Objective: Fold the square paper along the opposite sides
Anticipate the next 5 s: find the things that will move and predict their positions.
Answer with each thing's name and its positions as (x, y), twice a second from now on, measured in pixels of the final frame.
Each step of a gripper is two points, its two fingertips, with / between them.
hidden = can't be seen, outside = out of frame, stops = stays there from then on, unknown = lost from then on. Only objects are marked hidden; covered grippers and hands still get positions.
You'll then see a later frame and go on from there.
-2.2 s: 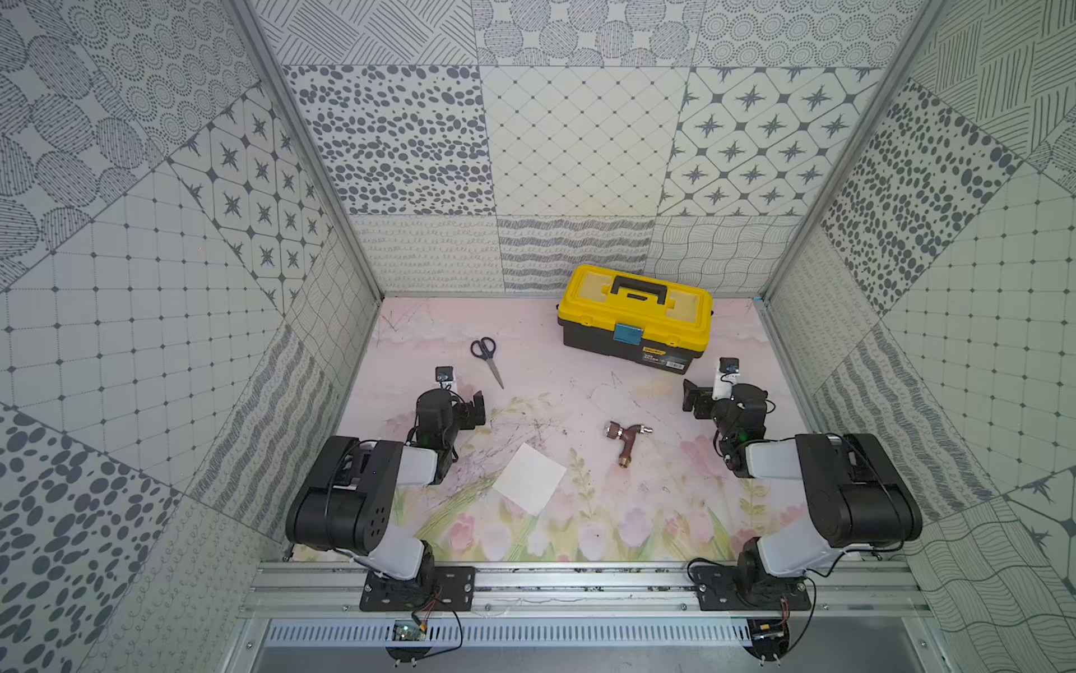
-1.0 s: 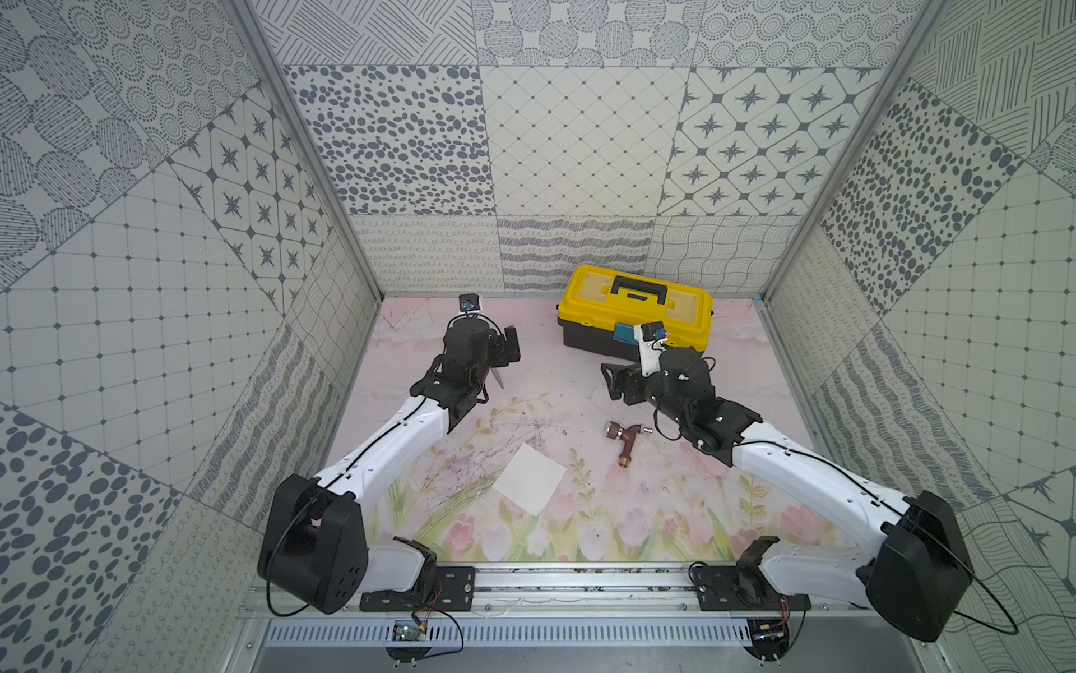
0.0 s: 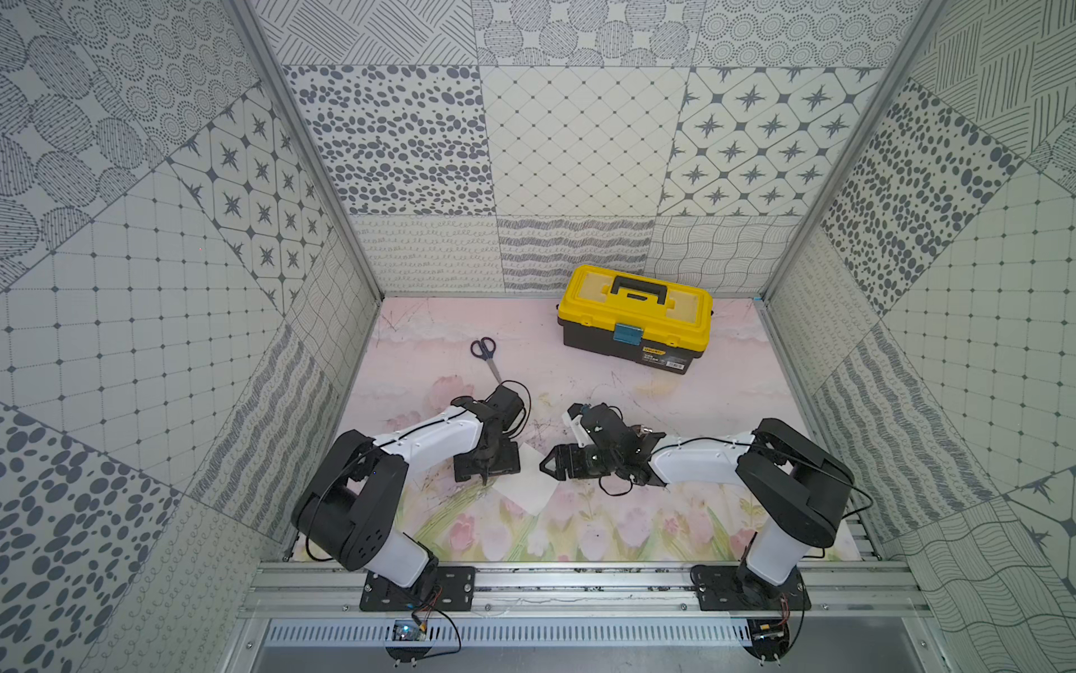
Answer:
white square paper: (530, 480) (530, 480) (530, 480) (536, 471) (555, 426) (574, 380) (581, 362) stops
left gripper: (469, 466)/(513, 456) (469, 468)/(513, 458) (469, 468)/(513, 458) (476, 459)/(521, 449) (503, 404)/(536, 418) (530, 349)/(551, 388) (545, 331)/(557, 373) (552, 340)/(559, 369) (558, 348)/(560, 365) stops
right gripper: (540, 468)/(563, 448) (540, 469)/(560, 451) (548, 471)/(553, 464) (558, 461)/(562, 458) (580, 418)/(582, 414) (602, 374)/(602, 371) (608, 356)/(608, 353) stops

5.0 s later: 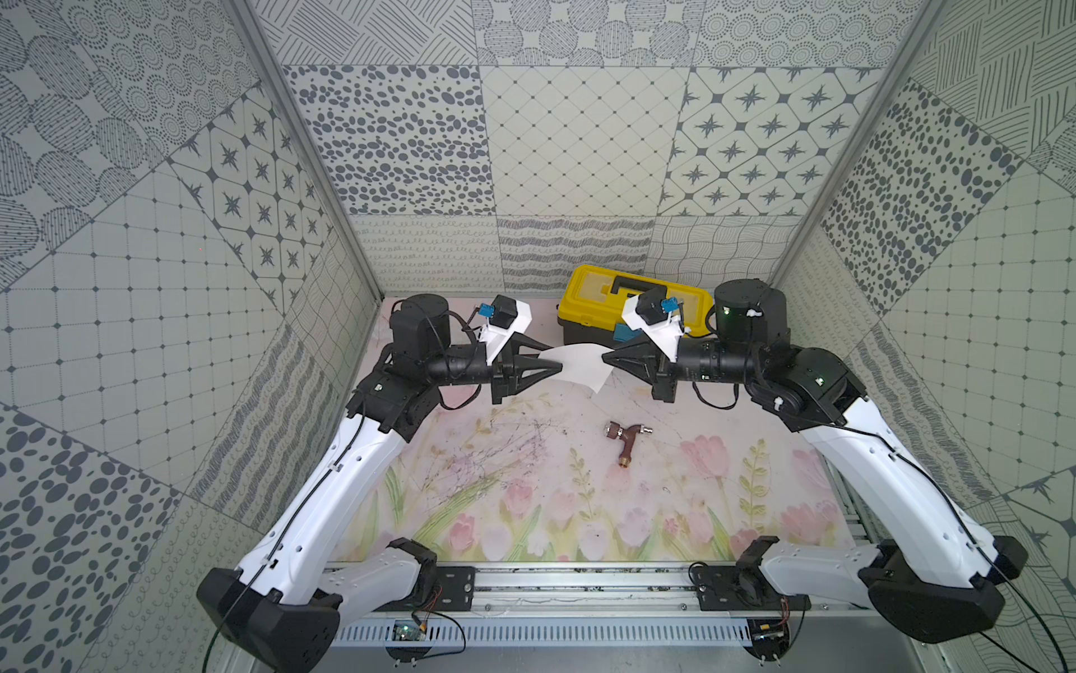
white square paper: (577, 365) (577, 365) (574, 368) (577, 374) (579, 355) (581, 342) (584, 348) (581, 351) (573, 349) stops
left gripper: (557, 350)/(563, 367) (553, 353)/(560, 365) (558, 359)/(559, 363) (562, 360)/(562, 363) (560, 345)/(560, 350) stops
right gripper: (602, 358)/(602, 355) (602, 358)/(602, 355) (604, 359)/(609, 349) (610, 363)/(637, 326) (643, 333)/(673, 307) (624, 348)/(646, 315) (627, 342)/(646, 309) (618, 358)/(630, 321) (602, 372)/(610, 335) (582, 374)/(593, 338) (570, 369)/(586, 337)

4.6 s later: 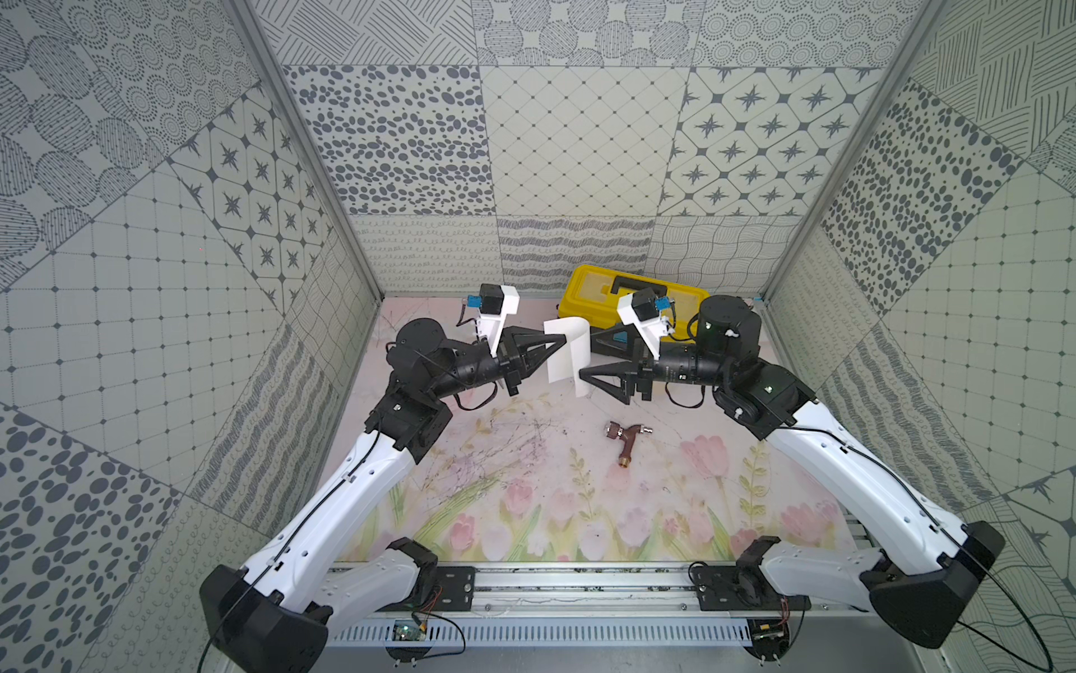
right gripper: (578, 374)/(590, 338) (568, 368)/(585, 336) (563, 368)/(581, 338) (559, 370)/(576, 340) (558, 369)/(575, 341) (558, 368)/(575, 342) (557, 367)/(575, 342) (557, 367)/(574, 344) (555, 367)/(571, 348) (554, 367)/(563, 355) (553, 366)/(557, 360)

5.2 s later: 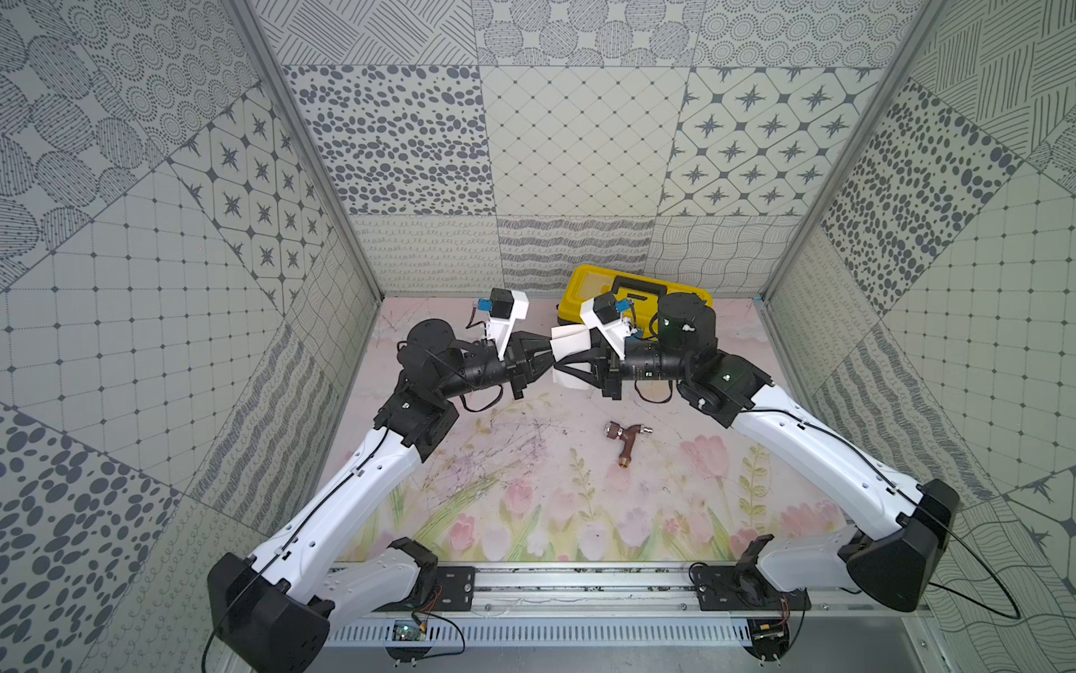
white square paper: (572, 357) (572, 355) (573, 350) (573, 343) (572, 336) (572, 333) (572, 333) (572, 333) (571, 334) (569, 340) (577, 351)
left gripper: (565, 342)/(565, 350) (548, 313)/(570, 340) (509, 316)/(546, 355) (530, 330)/(556, 359) (550, 344)/(566, 362) (561, 352)/(571, 363) (564, 351)/(570, 358) (568, 351)/(569, 355) (568, 353)/(568, 357) (567, 363)/(567, 368) (572, 375)/(572, 380)
right gripper: (553, 365)/(555, 362) (551, 367)/(553, 363) (553, 358)/(553, 355) (552, 351)/(552, 347) (552, 343)/(552, 340) (551, 340)/(551, 336) (551, 340)/(551, 336) (551, 340)/(551, 336) (553, 340)/(556, 333) (565, 344)/(586, 311) (575, 351)/(596, 320)

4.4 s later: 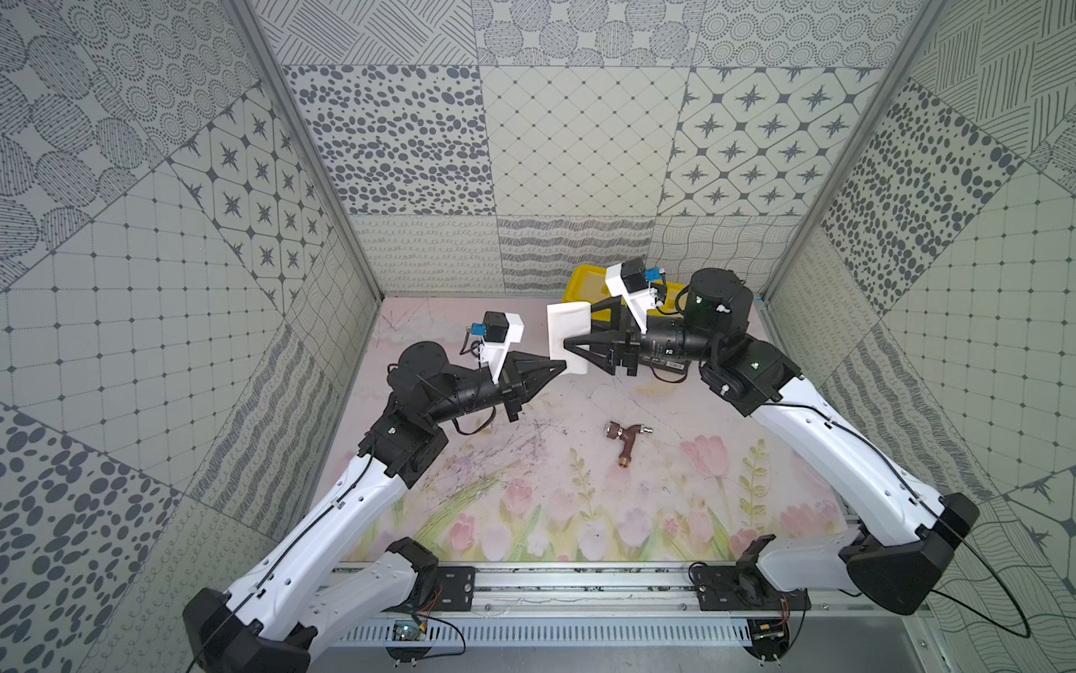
white square paper: (568, 338) (576, 350) (584, 361) (588, 369) (590, 374) (587, 374) (587, 376) (587, 377) (585, 373) stops
left gripper: (567, 362)/(567, 367) (572, 373)/(572, 378) (577, 385)/(577, 390) (578, 387)/(578, 392) (578, 385)/(578, 390) (575, 385)/(575, 389) (575, 385)/(575, 390) (575, 385)/(575, 390) (573, 387)/(573, 392) (570, 390)/(570, 395) (563, 367)/(571, 399)
right gripper: (563, 343)/(585, 310) (574, 350)/(594, 319) (585, 358)/(604, 328) (590, 365)/(608, 337) (592, 373)/(610, 346) (595, 376)/(608, 351) (594, 374)/(608, 354) (593, 372)/(607, 356) (590, 368)/(604, 352) (585, 357)/(588, 350) (585, 355)/(587, 350)

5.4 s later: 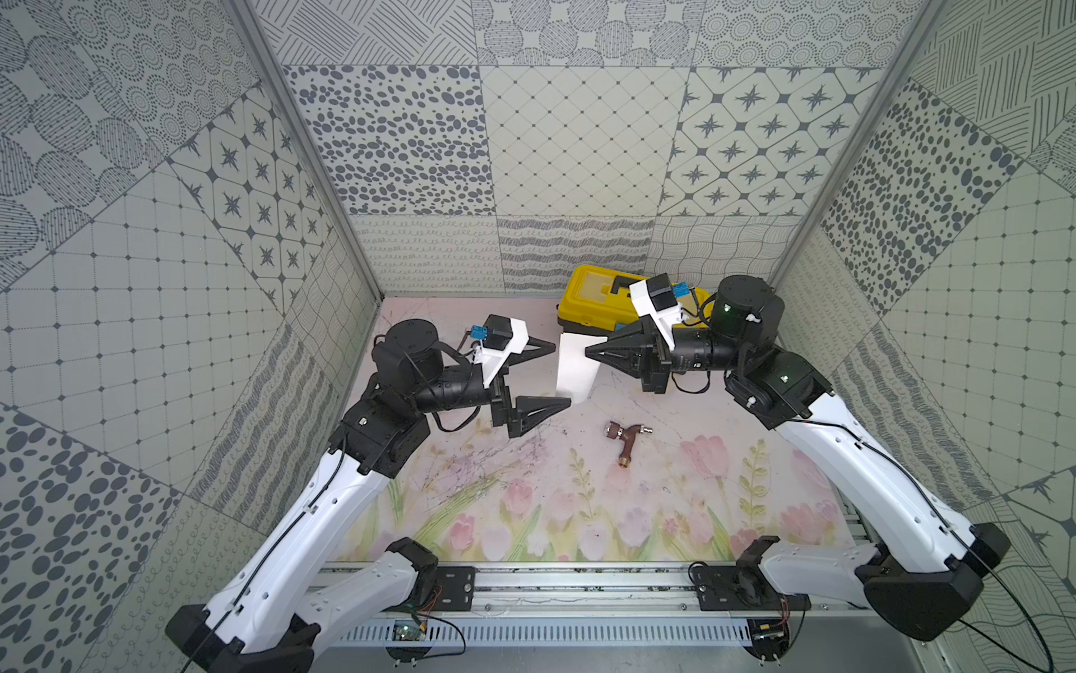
white square paper: (578, 367) (579, 369) (580, 370) (583, 380) (585, 389) (584, 391) stops
left gripper: (557, 347)/(572, 402) (552, 328)/(573, 368) (560, 341)/(568, 363) (563, 354)/(565, 375) (563, 364)/(564, 383) (564, 368)/(564, 384) stops
right gripper: (585, 353)/(585, 350) (585, 355)/(585, 351) (585, 356)/(585, 353) (589, 368)/(589, 363) (591, 377)/(591, 372) (591, 379)/(591, 375) (588, 379)/(588, 375) (587, 380)/(587, 375) (587, 381)/(590, 369) stops

